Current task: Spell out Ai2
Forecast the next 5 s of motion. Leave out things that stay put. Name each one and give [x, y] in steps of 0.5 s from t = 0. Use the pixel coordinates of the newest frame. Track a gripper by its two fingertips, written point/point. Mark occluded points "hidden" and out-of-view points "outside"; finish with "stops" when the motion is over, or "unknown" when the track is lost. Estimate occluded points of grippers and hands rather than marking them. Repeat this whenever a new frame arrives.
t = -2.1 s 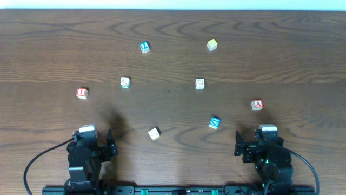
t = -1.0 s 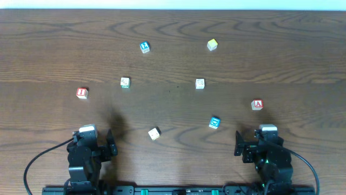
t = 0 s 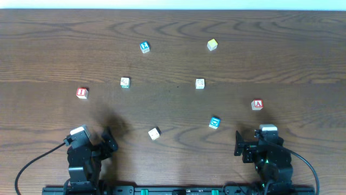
robot's left gripper: [84, 137]/[108, 128] [69, 126]/[94, 114] [49, 121]/[79, 111] [50, 111]/[78, 112] [63, 94]/[87, 97] [74, 84]/[96, 88] [76, 89]/[96, 92] [79, 93]/[93, 95] [79, 94]/[89, 94] [80, 94]/[87, 94] [92, 85]/[98, 84]

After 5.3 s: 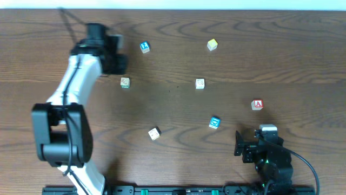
robot's left gripper: [117, 67]/[124, 67] [165, 68]/[171, 70] [178, 79]/[184, 81] [172, 81]/[178, 82] [175, 84]/[181, 84] [172, 87]/[185, 87] [166, 77]/[183, 78] [134, 32]/[149, 28] [136, 45]/[151, 41] [138, 49]/[152, 43] [137, 49]/[148, 44]

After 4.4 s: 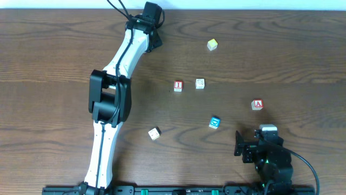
robot's left gripper: [138, 48]/[152, 42] [138, 49]/[149, 44] [138, 49]/[148, 44] [140, 49]/[148, 44] [142, 49]/[148, 45] [146, 38]/[152, 36] [194, 66]/[200, 67] [192, 73]/[199, 75] [191, 76]/[197, 78] [186, 72]/[192, 73] [187, 81]/[193, 82]

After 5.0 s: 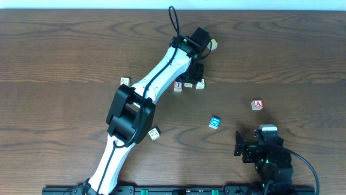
robot's left gripper: [187, 81]/[193, 82] [187, 87]/[193, 87] [188, 87]/[194, 87] [188, 86]/[194, 86] [186, 86]/[192, 86] [185, 86]/[193, 86] [185, 85]/[194, 85] [182, 73]/[192, 74] [191, 58]/[191, 58] [205, 91]/[205, 91] [202, 94]/[202, 95]

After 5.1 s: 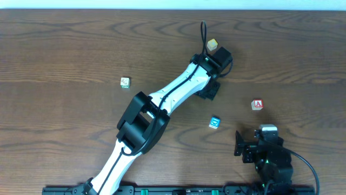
robot's left gripper: [202, 94]/[203, 94] [200, 87]/[201, 88] [205, 73]/[206, 73] [194, 71]/[195, 71] [156, 44]/[157, 44] [131, 79]/[132, 79] [142, 103]/[144, 103] [131, 92]/[135, 92] [118, 87]/[124, 87] stops
robot's right gripper: [238, 132]/[265, 131] [238, 132]/[265, 131] [238, 132]/[265, 131] [238, 132]/[265, 131] [238, 132]/[265, 131] [238, 132]/[265, 131] [231, 119]/[246, 124] [243, 104]/[257, 111] [247, 95]/[272, 103] [248, 104]/[275, 107] [250, 104]/[268, 103]

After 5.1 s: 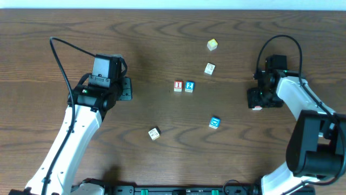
red letter A block: [257, 105] [257, 105] [257, 105] [257, 106] hidden hidden hidden hidden [167, 85] stops
robot's left gripper: [118, 85]/[126, 85] [118, 85]/[126, 85] [118, 85]/[126, 85] [118, 85]/[125, 85] [112, 86]/[117, 86] [79, 94]/[85, 92] stops
robot's right gripper: [250, 103]/[267, 103] [252, 104]/[262, 104] [252, 105]/[262, 105] [254, 106]/[261, 106] [243, 94]/[250, 94] [178, 56]/[185, 54] [156, 75]/[162, 74] [161, 80]/[167, 80] [165, 86]/[171, 86] stops

